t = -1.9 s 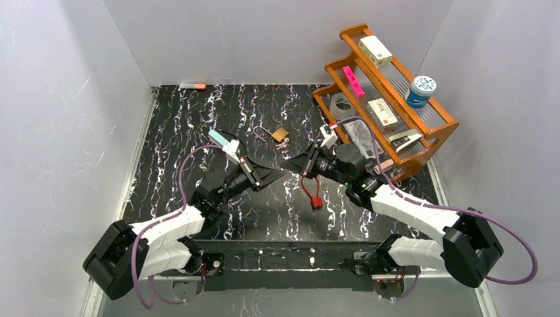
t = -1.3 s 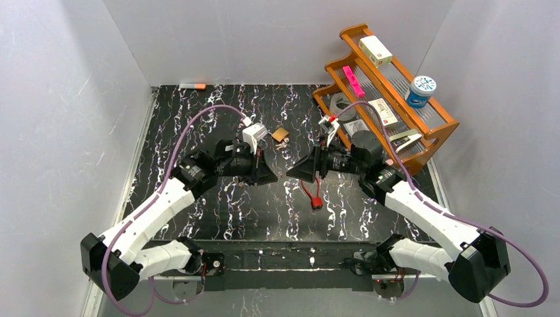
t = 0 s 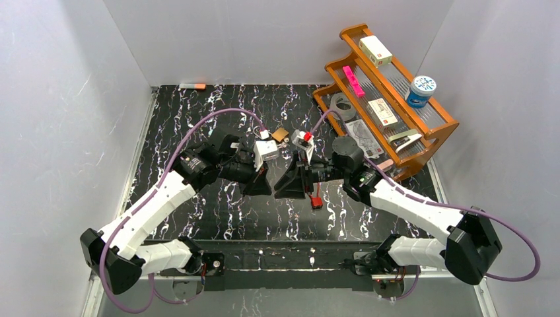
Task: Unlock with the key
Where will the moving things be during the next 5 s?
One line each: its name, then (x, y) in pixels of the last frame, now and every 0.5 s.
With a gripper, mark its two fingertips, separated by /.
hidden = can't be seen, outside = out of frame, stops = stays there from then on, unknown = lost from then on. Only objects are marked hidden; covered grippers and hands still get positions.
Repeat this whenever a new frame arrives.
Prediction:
small silver keys: (272, 194) (277, 197) (276, 197) (276, 197) (275, 197) (275, 198) (293, 185) hidden hidden hidden hidden
robot's left gripper: (272, 194)/(272, 194) (272, 196)/(272, 196) (272, 197)/(272, 197) (272, 197)/(272, 197) (273, 197)/(273, 197) (272, 193)/(273, 197) (249, 156)/(269, 167) (268, 173)/(289, 171) (303, 197)/(323, 196) (313, 192)/(324, 194) (318, 192)/(324, 193)
robot's right gripper: (275, 195)/(275, 187) (274, 190)/(274, 186) (274, 188)/(276, 180) (276, 195)/(276, 187) (275, 193)/(275, 192) (276, 194)/(276, 194) (295, 180)/(295, 180) (328, 168)/(328, 168) (353, 177)/(353, 177) (356, 179)/(356, 179) (356, 180)/(356, 180)

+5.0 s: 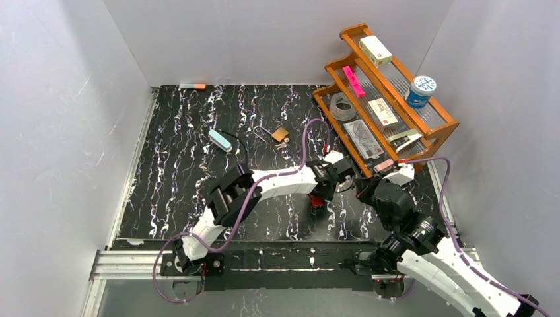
red cable padlock: (312, 192) (310, 193) (305, 193) (299, 193) (300, 193) (300, 193) (301, 193) (302, 193) (303, 193) (303, 193) hidden
robot's left gripper: (318, 192)/(325, 194) (317, 191)/(317, 191) (300, 183)/(300, 183) (292, 185)/(303, 184) (304, 197)/(312, 198) (303, 200)/(305, 200) (297, 199)/(307, 201) (306, 185)/(314, 187) (310, 187)/(315, 188) (311, 183)/(314, 183) (297, 190)/(310, 193)
robot's right gripper: (356, 180)/(356, 180) (356, 181)/(356, 181) (346, 182)/(346, 182) (338, 183)/(338, 183) (341, 185)/(341, 185) stops

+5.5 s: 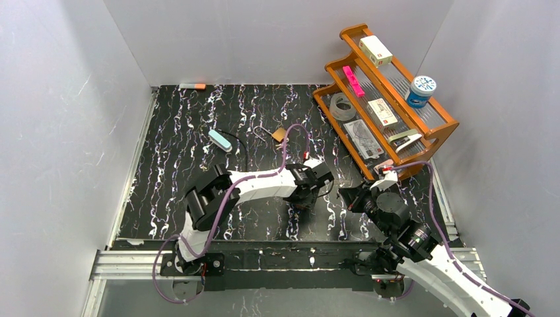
red cable padlock: hidden hidden (295, 175) (312, 183) (311, 194) (308, 196) (307, 201) hidden hidden (296, 179) (285, 132)
small silver keys: (337, 193) (334, 194) (322, 185) hidden hidden hidden hidden hidden hidden (317, 169) (320, 178)
robot's left gripper: (294, 201)/(306, 204) (296, 201)/(302, 202) (288, 191)/(294, 193) (303, 196)/(307, 200) (304, 201)/(308, 206) (303, 197)/(312, 207) (301, 197)/(315, 209) (304, 198)/(309, 200) (303, 200)/(303, 200) (299, 186)/(299, 186) (291, 133)/(291, 133)
robot's right gripper: (340, 189)/(340, 189) (337, 189)/(337, 189) (325, 179)/(325, 179) (309, 167)/(309, 167) (305, 175)/(305, 175) (304, 181)/(304, 181) (300, 179)/(300, 179) (301, 180)/(301, 180) (306, 172)/(306, 172) (322, 162)/(322, 162) (324, 171)/(324, 171)

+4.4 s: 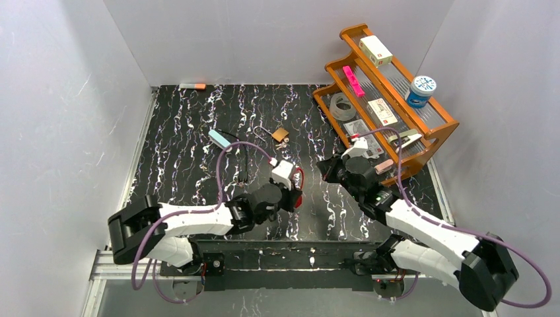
red cable padlock: (298, 188) (287, 141) (289, 131) (296, 135) (296, 136) (295, 136) (295, 135) stops
small silver keys: (316, 167) (319, 176) (315, 180) (307, 181) (305, 176) (305, 169) (304, 166) stops
robot's left gripper: (302, 191)/(302, 191) (292, 142)/(292, 142) (301, 134)/(301, 134) (302, 139)/(302, 139) (302, 139)/(302, 139) (301, 140)/(301, 140) (300, 139)/(300, 139) stops
robot's right gripper: (318, 163)/(318, 163) (324, 167)/(324, 167) (310, 178)/(310, 178) (309, 176)/(309, 176) (309, 166)/(309, 166) (308, 162)/(308, 162) stops

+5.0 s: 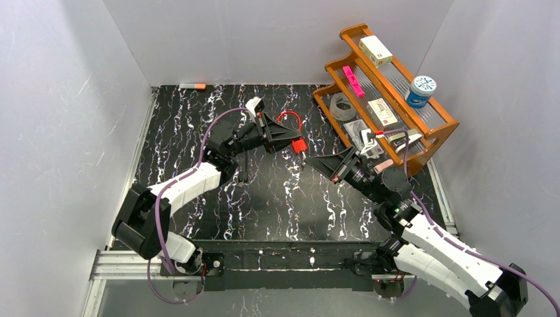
red cable padlock: (292, 132) (291, 130) (289, 130) (283, 124) (288, 131) (287, 133) (284, 133) stops
small silver keys: (304, 162) (302, 159) (299, 158) (293, 151) (297, 157) (298, 160) (296, 164) stops
robot's left gripper: (299, 135)/(299, 135) (298, 134)/(298, 134) (296, 134)/(296, 134) (290, 127)/(290, 127) (294, 133)/(294, 133) (294, 135)/(294, 135) (291, 137)/(291, 137) (291, 138)/(291, 138) (291, 142)/(288, 139) (293, 146)/(292, 143) (294, 147)/(294, 146)
robot's right gripper: (307, 158)/(307, 158) (305, 156)/(305, 156) (302, 153)/(302, 153) (294, 147)/(294, 147) (300, 154)/(304, 152) (301, 161)/(302, 157) (296, 154)/(296, 154) (294, 154)/(293, 153) stops

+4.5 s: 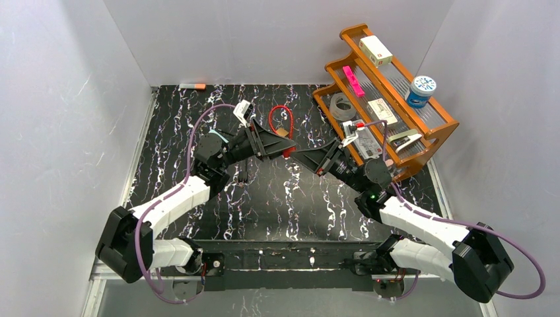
red cable padlock: (283, 131) (282, 132) (282, 133) (282, 133) (281, 131) (279, 128) (275, 129) (272, 129) (267, 134) stops
small silver keys: (291, 160) (292, 162) (293, 163) (292, 163) (290, 162) (287, 159) (287, 158) (289, 157) (289, 153) (290, 148) (290, 144)
robot's left gripper: (294, 147)/(293, 144) (294, 147)/(294, 146) (294, 147)/(294, 146) (294, 146)/(294, 145) (293, 144)/(293, 144) (289, 142)/(289, 141) (288, 141)/(289, 140) (287, 140)/(288, 140) (286, 142)/(286, 141) (285, 137)/(285, 136) (285, 133)/(285, 132)
robot's right gripper: (291, 152)/(291, 152) (291, 152)/(291, 152) (297, 160)/(297, 157) (294, 163)/(294, 161) (292, 160)/(292, 160) (286, 155)/(286, 155) (290, 154)/(290, 154) (290, 152)/(290, 152) (292, 150)/(292, 150) (291, 146)/(291, 146) (291, 139)/(291, 139)

